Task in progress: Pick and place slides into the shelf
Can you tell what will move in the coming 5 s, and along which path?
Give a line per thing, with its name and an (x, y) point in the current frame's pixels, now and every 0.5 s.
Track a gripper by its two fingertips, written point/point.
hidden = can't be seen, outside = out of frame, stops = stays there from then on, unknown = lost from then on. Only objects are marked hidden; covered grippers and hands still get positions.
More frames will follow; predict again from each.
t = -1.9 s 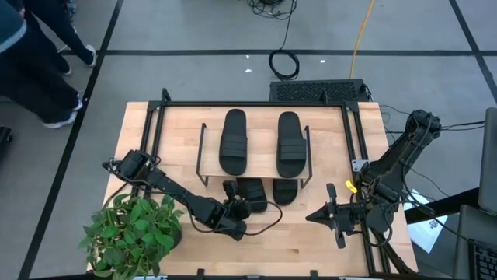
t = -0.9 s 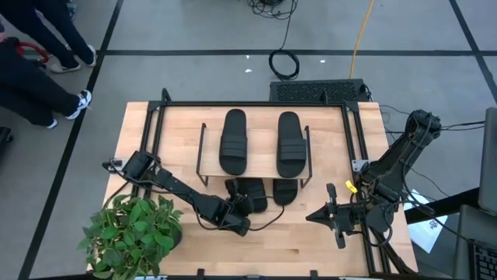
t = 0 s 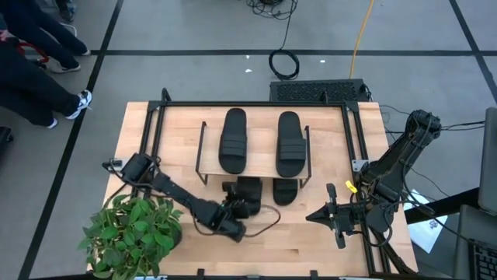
robot's left gripper: (245, 194)/(245, 194) (240, 193)/(240, 193) (240, 195)/(241, 201) (246, 204)/(247, 214) (246, 225)/(246, 225) (243, 214)/(243, 214) (246, 213)/(246, 213) (234, 170)/(234, 170) (198, 144)/(198, 144) (195, 152)/(195, 152) (201, 161)/(201, 161)
robot's right gripper: (306, 218)/(306, 218) (306, 218)/(306, 218) (306, 218)/(306, 218) (306, 220)/(306, 220) (307, 222)/(307, 222) (307, 222)/(307, 222) (307, 221)/(307, 221) (306, 214)/(306, 214) (311, 190)/(311, 190) stops

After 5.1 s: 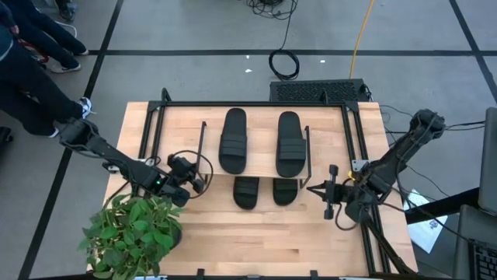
robot's left gripper: (202, 163)/(202, 163) (207, 169)/(207, 169) (209, 175)/(209, 175) (210, 178)/(210, 178) (210, 180)/(210, 180) (203, 175)/(203, 175) (198, 174)/(198, 174) (195, 176)/(195, 176) (196, 177)/(196, 177) (195, 182)/(195, 182) (195, 181)/(195, 181)
robot's right gripper: (307, 188)/(307, 188) (305, 182)/(305, 182) (305, 179)/(305, 179) (305, 179)/(305, 179) (305, 179)/(305, 179) (304, 191)/(304, 191) (315, 187)/(315, 187) (320, 178)/(320, 178) (318, 175)/(318, 175) (317, 186)/(317, 186) (316, 182)/(316, 182)

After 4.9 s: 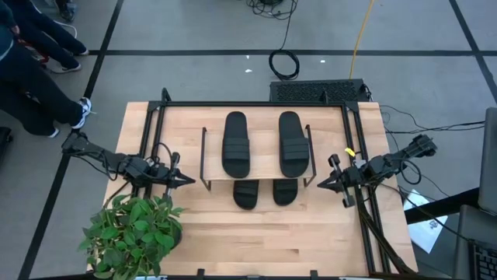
robot's right gripper: (317, 185)/(317, 185) (315, 176)/(315, 176) (315, 181)/(315, 181) (315, 183)/(315, 183) (309, 174)/(309, 174) (309, 178)/(309, 178) (312, 194)/(312, 194) (310, 179)/(310, 179) (319, 150)/(319, 150) (315, 156)/(315, 156) (312, 158)/(312, 158)

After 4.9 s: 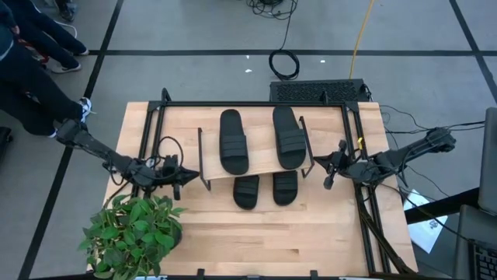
robot's left gripper: (200, 174)/(200, 174) (205, 172)/(205, 172) (212, 172)/(212, 172) (211, 173)/(211, 173) (205, 167)/(205, 167) (199, 155)/(199, 155) (203, 187)/(203, 187) (210, 203)/(210, 203) (216, 197)/(216, 197) (218, 190)/(218, 190) (220, 183)/(220, 183)
robot's right gripper: (313, 158)/(313, 158) (311, 162)/(311, 162) (309, 171)/(309, 171) (310, 169)/(310, 169) (321, 151)/(321, 151) (324, 138)/(324, 138) (320, 176)/(320, 176) (321, 204)/(321, 204) (312, 208)/(312, 208) (306, 193)/(306, 193) (303, 189)/(303, 189)

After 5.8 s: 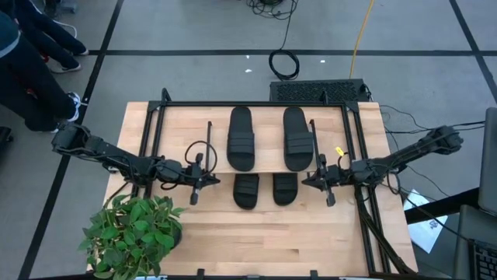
black slide sandal: (247, 183) (247, 183) (247, 183) (247, 183) (247, 183) (247, 183) (247, 183) (247, 175) (247, 171) stops
robot's left gripper: (220, 181)/(220, 181) (219, 186)/(219, 186) (220, 181)/(220, 181) (220, 185)/(220, 185) (222, 208)/(222, 208) (242, 220)/(242, 220) (248, 215)/(248, 215) (251, 203)/(251, 203) (253, 212)/(253, 212) (250, 222)/(250, 222) (249, 220)/(249, 220)
robot's right gripper: (302, 183)/(302, 183) (307, 178)/(307, 178) (309, 178)/(309, 178) (311, 185)/(311, 185) (317, 204)/(317, 204) (315, 205)/(315, 205) (316, 206)/(316, 206) (315, 206)/(315, 206) (315, 212)/(315, 212) (307, 216)/(307, 216) (290, 216)/(290, 216)

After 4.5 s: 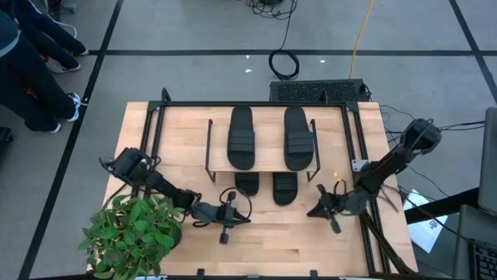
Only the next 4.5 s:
robot's left gripper: (250, 222)/(250, 222) (249, 220)/(249, 220) (249, 220)/(249, 220) (248, 220)/(248, 220) (247, 225)/(247, 225) (237, 211)/(237, 211) (217, 206)/(217, 206) (213, 197)/(213, 197) (216, 191)/(216, 191) (201, 179)/(201, 179)
robot's right gripper: (307, 216)/(307, 216) (290, 216)/(290, 216) (282, 207)/(282, 207) (279, 200)/(279, 200) (281, 214)/(281, 214) (286, 201)/(286, 201) (300, 197)/(300, 197) (313, 183)/(313, 183) (318, 170)/(318, 170) (320, 169)/(320, 169)

